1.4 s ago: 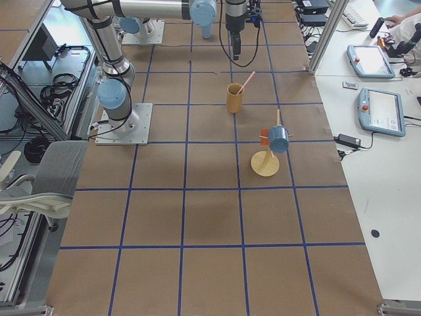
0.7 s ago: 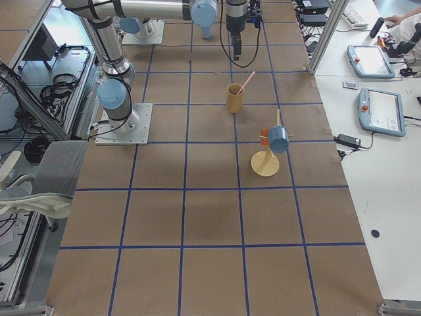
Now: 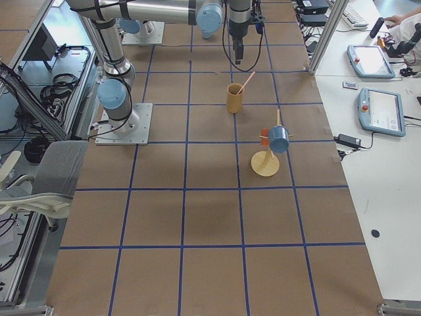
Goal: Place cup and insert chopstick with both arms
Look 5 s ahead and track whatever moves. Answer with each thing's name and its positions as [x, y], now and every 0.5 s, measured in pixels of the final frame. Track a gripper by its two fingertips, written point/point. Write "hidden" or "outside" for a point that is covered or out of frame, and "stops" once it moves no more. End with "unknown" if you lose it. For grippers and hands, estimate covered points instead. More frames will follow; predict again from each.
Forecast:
light blue cup: [207, 29] hidden hidden hidden hidden hidden hidden hidden hidden [216, 43] [209, 57]
pink chopstick: [243, 87] [243, 87] [243, 87] [243, 88] [242, 88] [242, 89] [241, 89] [241, 88] [241, 83] [241, 79] [243, 78]
right gripper: [238, 65]/[238, 61] [242, 73]/[242, 69] [247, 81]/[245, 78] [248, 85]/[246, 82] [247, 85]/[245, 82] [247, 84]/[245, 82] [247, 83]/[245, 82] [246, 82]/[245, 80] [248, 75]/[247, 73] [249, 68]/[248, 67] [251, 67]/[249, 66]
left gripper: outside outside outside outside [212, 22]/[212, 19] [209, 24]/[210, 21] [207, 25]/[209, 23] [208, 25]/[209, 24] [215, 31]/[217, 30] [218, 43]/[220, 43] [211, 58]/[213, 57]

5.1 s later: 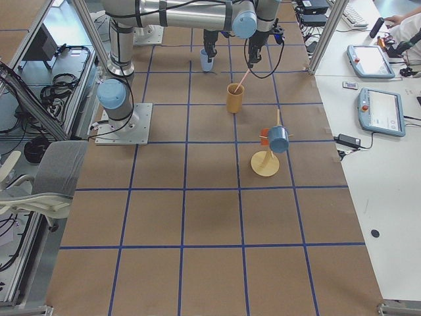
pink chopstick: [243, 78] [243, 67] [242, 56] [238, 47] [222, 43] [216, 43] [210, 42] [208, 48] [207, 54] [208, 55] [210, 56]
right gripper: [251, 66]/[250, 65] [250, 54]/[249, 53] [248, 42]/[248, 40] [243, 32]/[243, 31] [227, 31]/[227, 30] [221, 31]/[220, 30] [214, 31]/[213, 30] [212, 37]/[211, 35] [210, 44]/[210, 42] [216, 49]/[216, 45] [226, 54]/[226, 51]
left gripper: [209, 61]/[211, 61] outside outside outside outside outside [120, 61]/[122, 59] [120, 61]/[122, 59] [120, 61]/[122, 59] outside outside

